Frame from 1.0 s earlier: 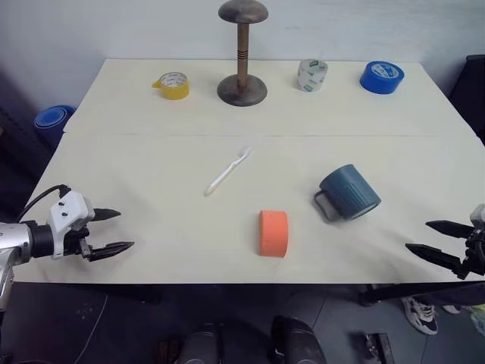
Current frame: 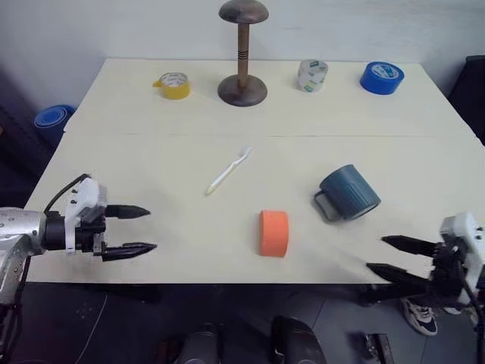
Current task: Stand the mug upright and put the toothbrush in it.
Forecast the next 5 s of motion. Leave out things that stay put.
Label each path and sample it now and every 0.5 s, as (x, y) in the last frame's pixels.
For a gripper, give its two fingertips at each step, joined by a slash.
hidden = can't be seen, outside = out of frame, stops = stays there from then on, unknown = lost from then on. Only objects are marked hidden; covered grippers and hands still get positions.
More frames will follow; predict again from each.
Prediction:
orange foam block: (274, 234) (272, 234) (270, 235) (327, 228) (451, 226) (458, 223) (453, 221) (461, 224) (459, 224) (453, 221) (452, 220)
teal mug: (348, 193) (349, 192) (350, 192) (350, 192) (348, 192) (347, 191) (343, 190) (350, 191) (347, 187) (311, 173) (294, 164)
left gripper: (151, 212)/(158, 246) (175, 211)/(174, 250) (189, 205)/(186, 248) (209, 201)/(204, 245) (238, 192)/(229, 236) (242, 181)/(235, 226) (221, 174)/(219, 217) (212, 167)/(213, 208) (215, 167)/(216, 208) (218, 171)/(217, 212) (211, 165)/(211, 207)
right gripper: (380, 238)/(365, 264) (333, 237)/(320, 259) (300, 236)/(288, 250) (340, 233)/(328, 240) (457, 229)/(448, 231) (444, 204)/(431, 212) (389, 174)/(364, 196) (319, 196)/(305, 215) (316, 195)/(310, 206) (288, 179)/(283, 184) (280, 180)/(270, 189)

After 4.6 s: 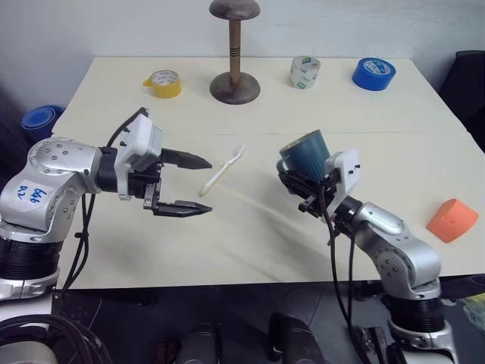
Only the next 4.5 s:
orange foam block: (453, 221) (451, 219) (450, 218) (451, 219) (461, 225) (462, 227) (463, 228) (464, 229) (464, 230) (467, 232)
teal mug: (307, 158) (291, 165) (275, 171) (267, 175) (277, 175) (279, 175) (280, 175) (281, 175) stops
white toothbrush: (224, 171) (222, 171) (221, 171) (221, 170) (230, 169) (231, 168) (229, 128) (257, 85) (306, 121) (308, 154)
left gripper: (212, 167)/(213, 209) (211, 165)/(211, 207) (210, 163)/(208, 205) (208, 161)/(211, 195) (219, 154)/(236, 171) (230, 160)/(241, 170) (232, 126)/(235, 130) (259, 82)/(263, 86) (298, 95)/(311, 101) (286, 95)/(311, 105)
right gripper: (284, 171)/(278, 174) (279, 182)/(268, 193) (275, 194)/(259, 211) (287, 198)/(268, 224) (334, 166)/(314, 204) (345, 152)/(324, 193) (350, 157)/(326, 194) (362, 159)/(334, 190) (370, 154)/(341, 181) (376, 148)/(346, 174)

